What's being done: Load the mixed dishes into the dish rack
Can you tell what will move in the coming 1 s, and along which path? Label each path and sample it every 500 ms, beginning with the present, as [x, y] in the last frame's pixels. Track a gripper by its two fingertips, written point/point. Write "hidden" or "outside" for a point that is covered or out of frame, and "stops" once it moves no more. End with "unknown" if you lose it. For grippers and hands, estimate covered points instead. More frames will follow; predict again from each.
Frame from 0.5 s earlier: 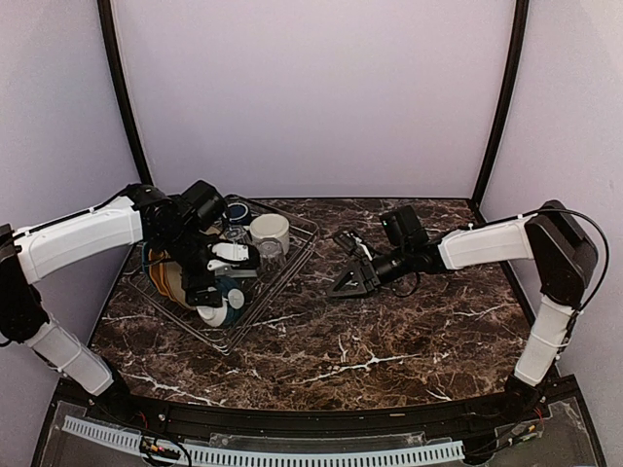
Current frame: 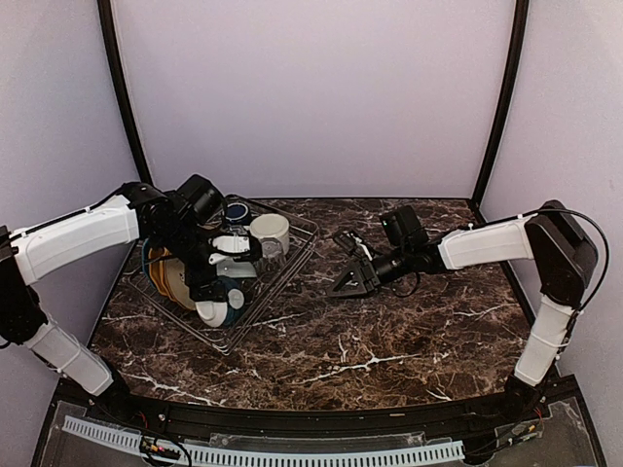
robot's left gripper: [222, 260]/[226, 299] [221, 214]/[239, 252] [170, 172]/[209, 190]
robot's right gripper: [328, 294]/[331, 296] [338, 264]/[351, 263] [391, 191]/[425, 183]

